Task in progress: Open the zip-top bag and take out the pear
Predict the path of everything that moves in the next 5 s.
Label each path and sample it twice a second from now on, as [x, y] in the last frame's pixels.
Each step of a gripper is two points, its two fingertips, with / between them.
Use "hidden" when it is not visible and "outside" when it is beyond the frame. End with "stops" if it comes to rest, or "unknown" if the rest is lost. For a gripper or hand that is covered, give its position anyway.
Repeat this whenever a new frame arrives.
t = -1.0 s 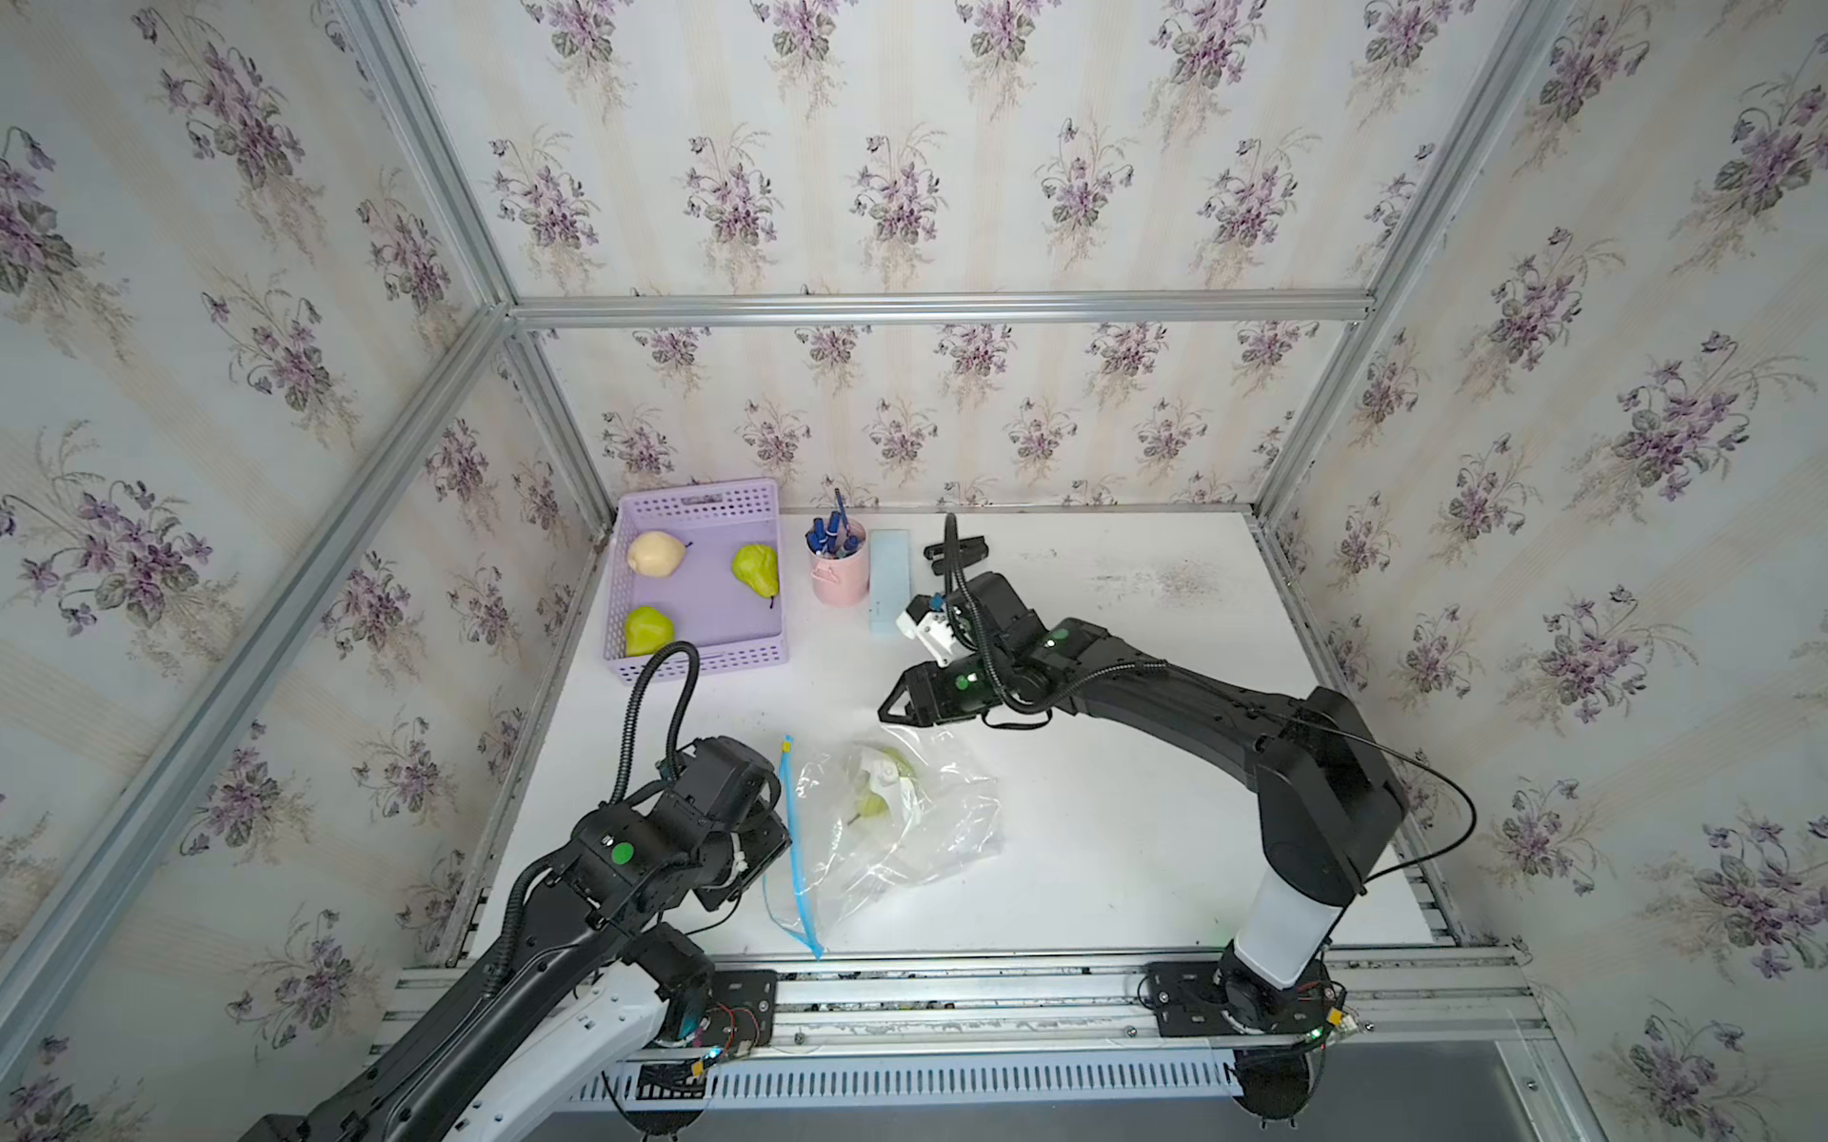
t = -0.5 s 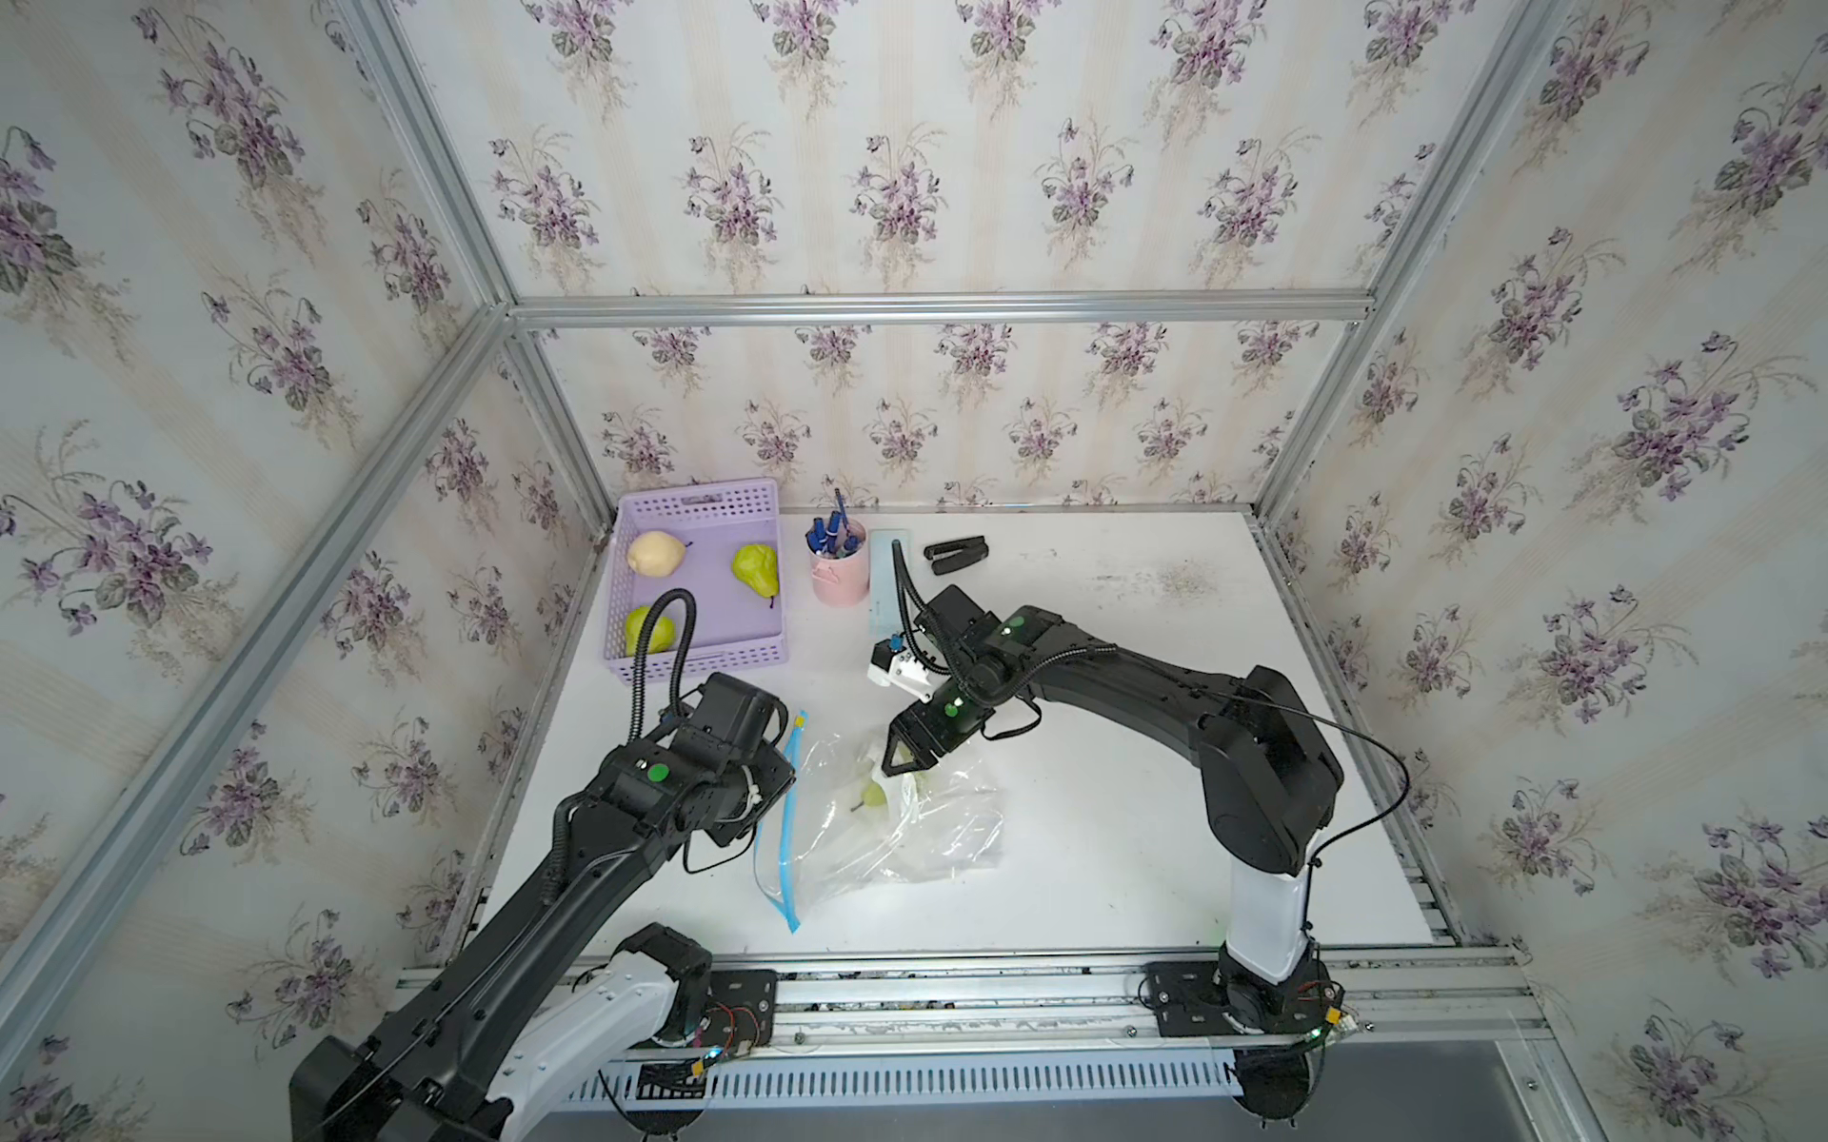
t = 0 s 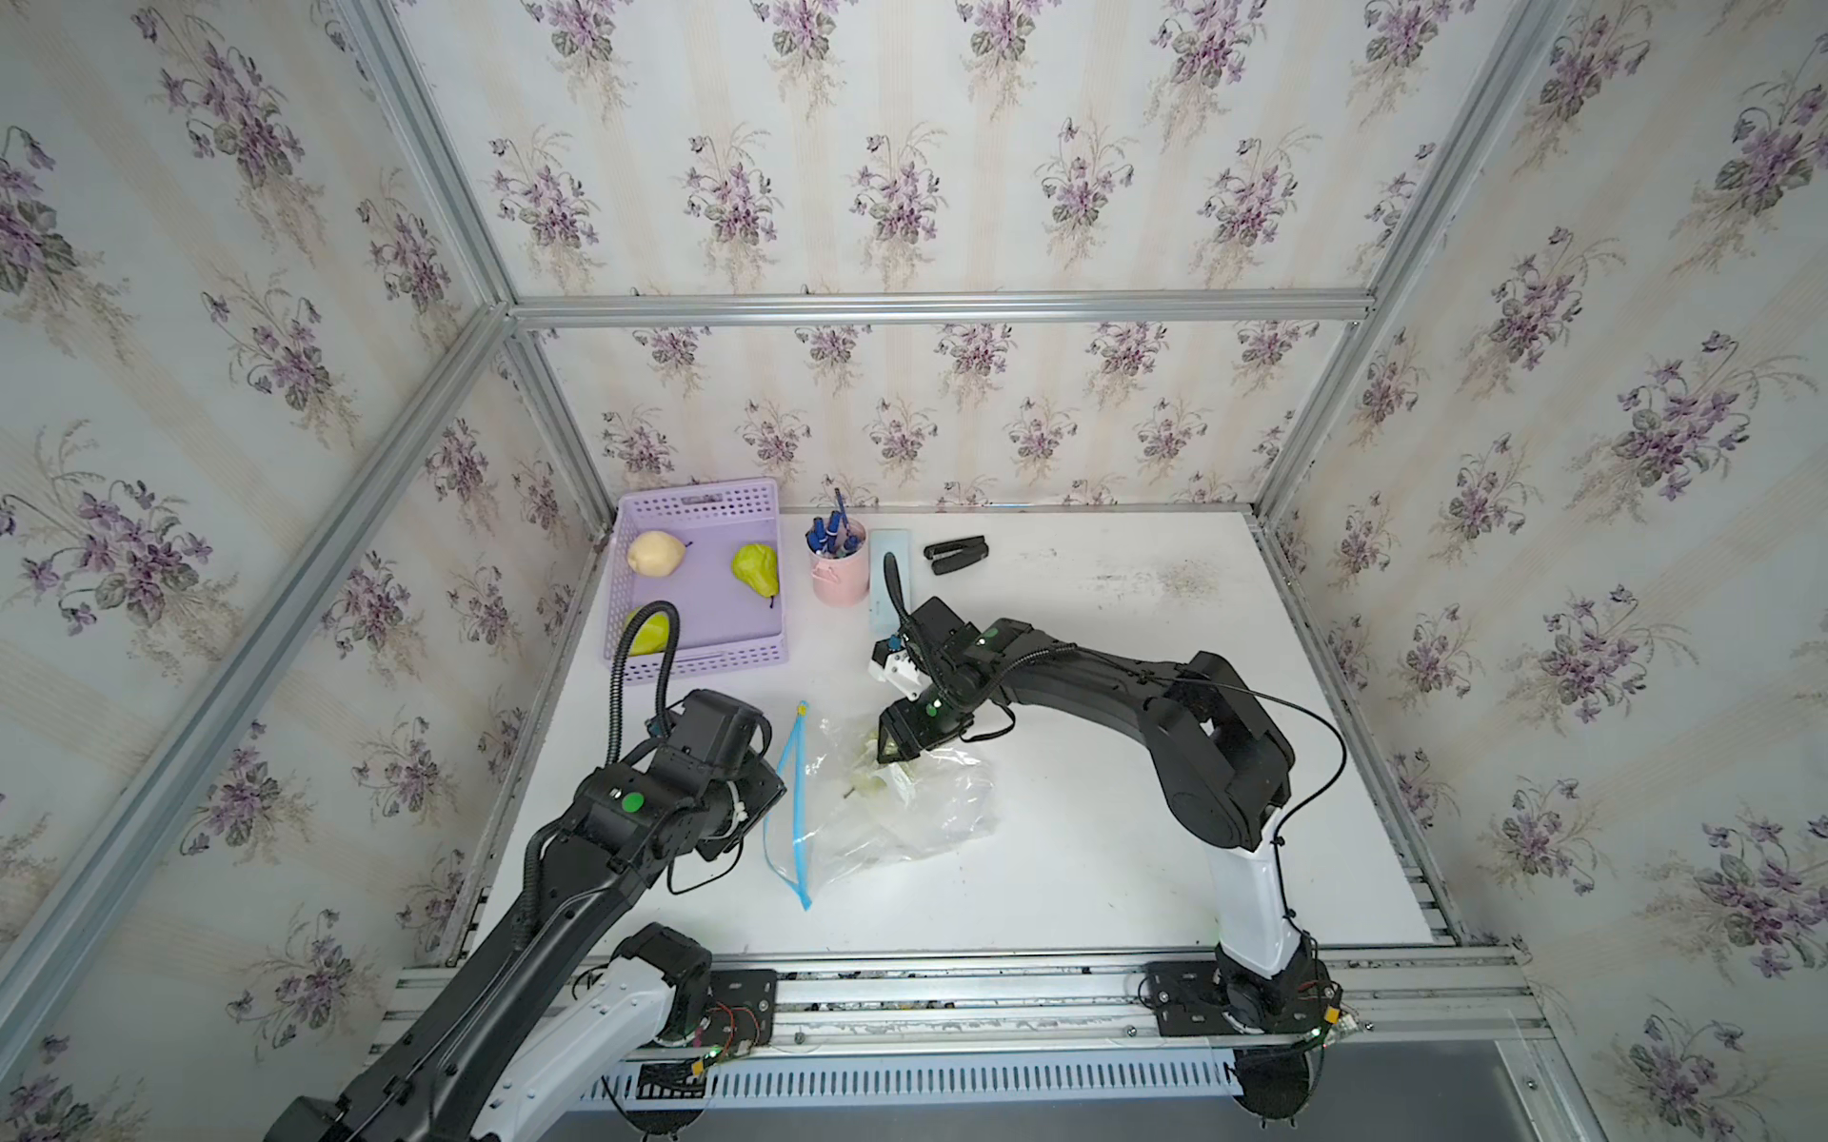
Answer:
clear zip-top bag with blue zipper: [885, 797] [877, 797] [874, 805] [890, 816] [900, 823] [900, 825] [907, 824] [918, 820] [937, 811] stops
green pear: [871, 771] [877, 745] [877, 739] [884, 777] [888, 800] [888, 802] [891, 802] [896, 806] [905, 822] [915, 826] [889, 835]
robot's left gripper: [750, 808]/[776, 781] [754, 842]/[782, 813] [743, 860]/[770, 832] [758, 868]/[777, 849] [820, 857]/[841, 838] [792, 855]/[797, 850] [825, 841]/[826, 840] [854, 855]/[865, 845] [880, 823]/[914, 800] [891, 824]/[934, 802] [862, 817]/[908, 799]
robot's right gripper: [880, 757]/[909, 744] [875, 764]/[905, 756] [862, 697]/[894, 690] [887, 748]/[900, 745] [886, 754]/[893, 754] [886, 755]/[892, 755] [887, 756]/[892, 756] [885, 758]/[889, 758] [889, 767]/[892, 767] [895, 777]/[898, 777] [900, 806]/[907, 807]

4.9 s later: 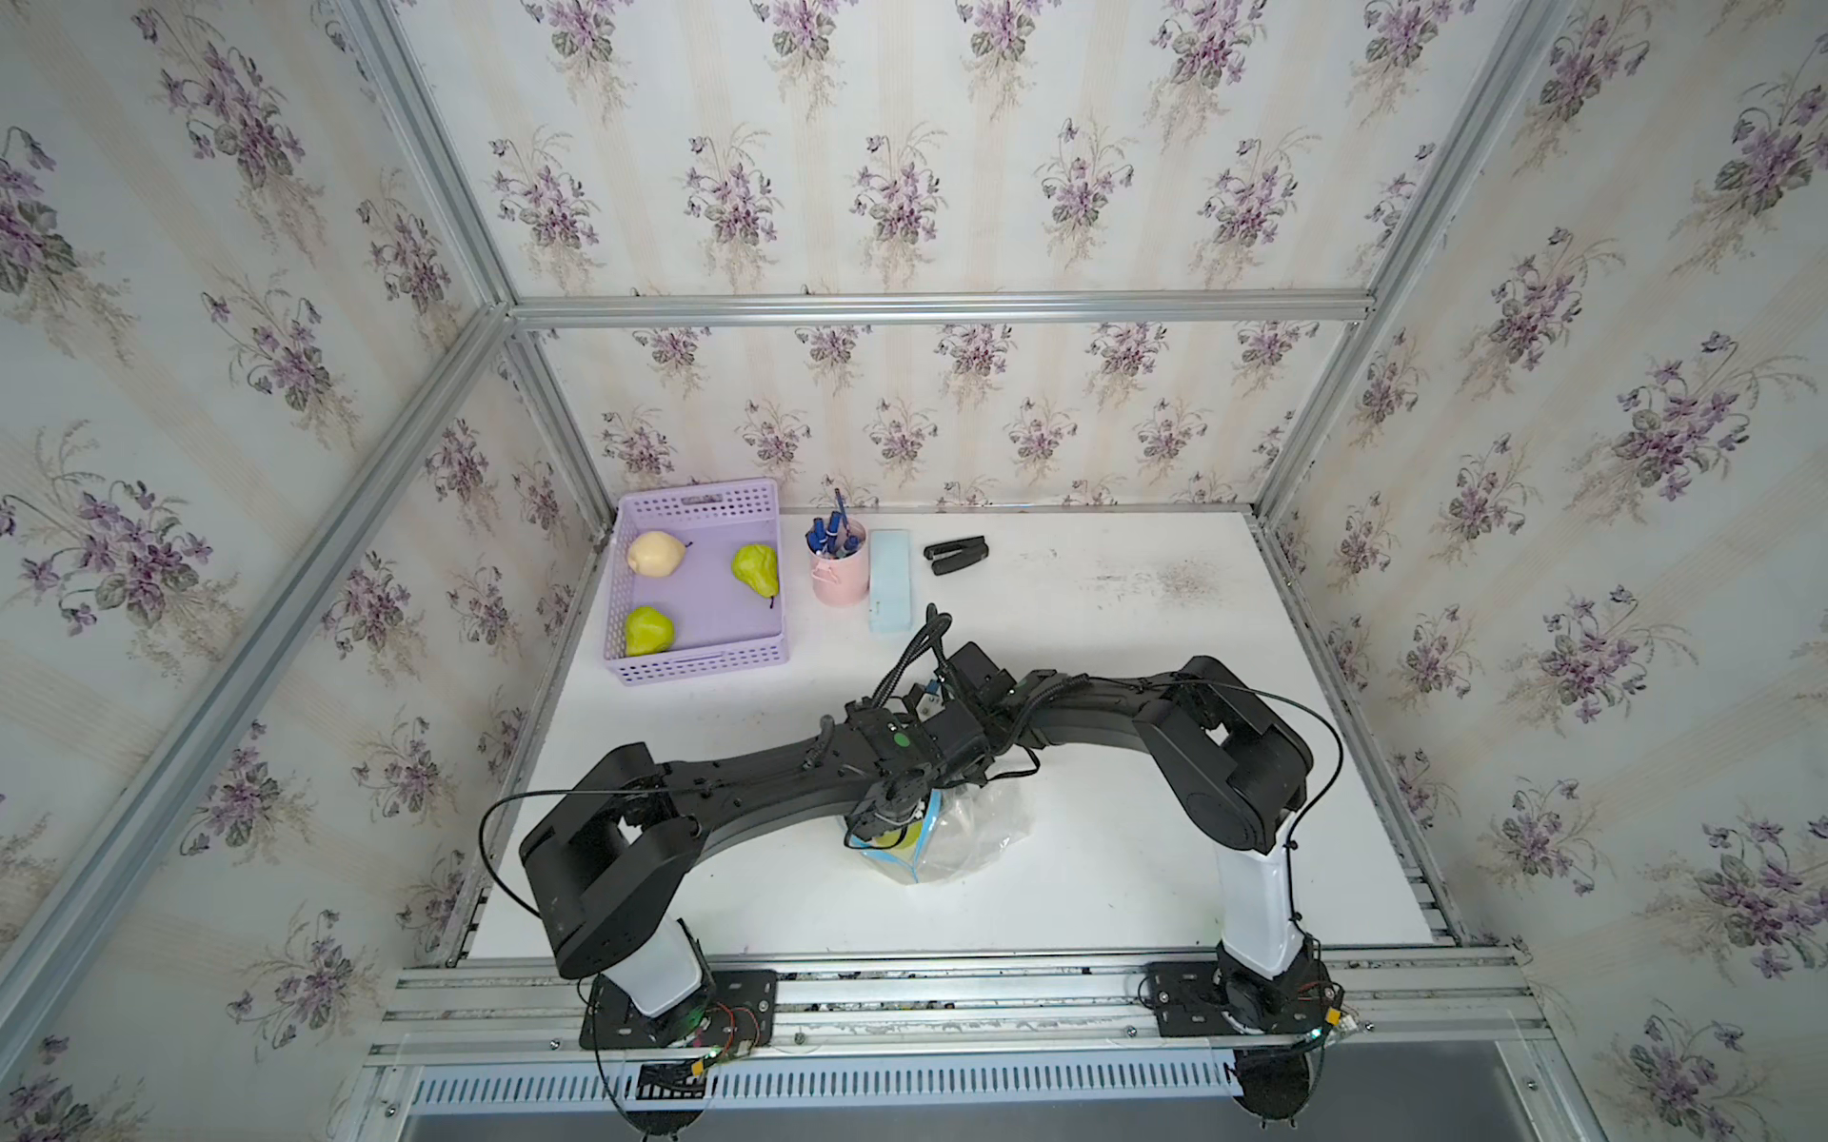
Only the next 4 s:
clear zip-top bag with blue zipper: [943, 819] [931, 834] [932, 835] [917, 815] [912, 777] [928, 743] stops
green pear: [897, 831] [860, 851] [867, 854] [844, 825] [783, 754] [741, 651] [739, 593] [754, 608] [754, 608]
robot's left gripper: [866, 815]/[913, 796] [850, 830]/[898, 812] [882, 840]/[916, 830] [848, 813]/[885, 796] [772, 762]/[809, 738] [707, 626]/[738, 600] [688, 579]/[738, 535] [638, 670]/[702, 622] [659, 720]/[729, 698]
robot's right gripper: [898, 800]/[905, 801] [904, 815]/[912, 817] [903, 809]/[912, 812] [915, 779]/[925, 783] [948, 724]/[954, 728] [983, 681]/[999, 690] [989, 590]/[1020, 600] [1104, 632]/[1164, 646] [1166, 683]/[1236, 697]

